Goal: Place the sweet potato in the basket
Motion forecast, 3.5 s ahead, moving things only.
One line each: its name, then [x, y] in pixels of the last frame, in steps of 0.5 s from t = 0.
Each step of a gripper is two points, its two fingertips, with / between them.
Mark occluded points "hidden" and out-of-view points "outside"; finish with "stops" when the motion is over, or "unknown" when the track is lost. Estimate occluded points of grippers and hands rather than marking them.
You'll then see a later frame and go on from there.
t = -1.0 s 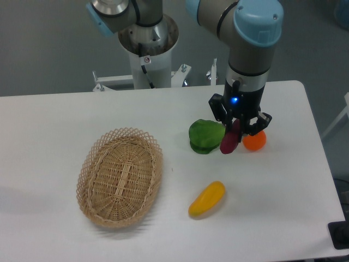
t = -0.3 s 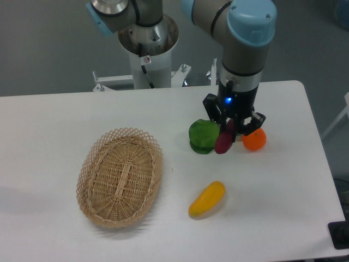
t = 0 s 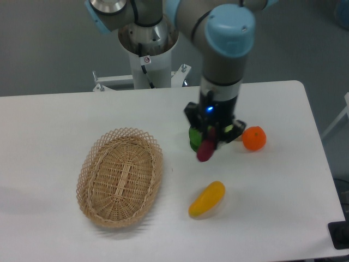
purple sweet potato: [208, 145] [147, 170] [122, 177] [123, 181] stops
gripper: [209, 153]/[198, 148] [146, 177]/[135, 174] [120, 187]/[111, 183] [120, 190]/[107, 183] [127, 195]/[102, 183] [168, 191]/[135, 185] [222, 158]/[190, 145] [241, 141]/[212, 124]

